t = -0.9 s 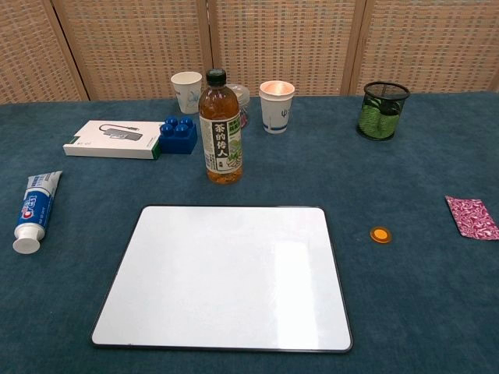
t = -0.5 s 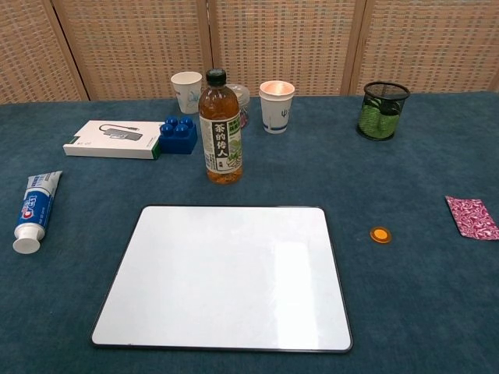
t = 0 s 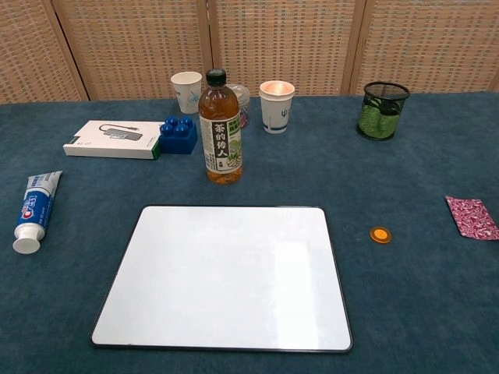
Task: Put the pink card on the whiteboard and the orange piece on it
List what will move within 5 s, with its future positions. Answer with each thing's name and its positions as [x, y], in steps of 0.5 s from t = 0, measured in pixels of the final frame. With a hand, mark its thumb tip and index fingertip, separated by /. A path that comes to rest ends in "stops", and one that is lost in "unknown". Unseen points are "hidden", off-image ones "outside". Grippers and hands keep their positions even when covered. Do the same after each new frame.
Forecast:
pink patterned card: [473, 218] [473, 218] [473, 218] [473, 219] [469, 221] [442, 217] [358, 220] [288, 230] [276, 228] stops
five-fingered robot hand: outside [497, 220]/[462, 168] [497, 232]/[460, 181] [495, 241]/[458, 194] [487, 243]/[456, 201] [465, 237]/[434, 194] [381, 241]/[347, 196] [308, 250]/[283, 207] [321, 240]/[287, 176] [366, 235]/[339, 191] [387, 251]/[369, 222]

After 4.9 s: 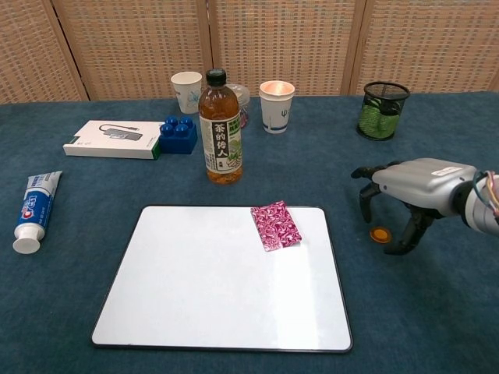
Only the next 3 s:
round orange piece: [380, 235] [382, 237] [380, 239] [373, 236] [339, 217] [284, 211] [275, 219]
five-fingered robot hand: [387, 250]/[368, 221] [390, 256]/[374, 231] [389, 252]/[377, 231] [382, 246]/[374, 229] [345, 227]/[342, 210] [292, 222]/[289, 204] [286, 226]/[271, 171]

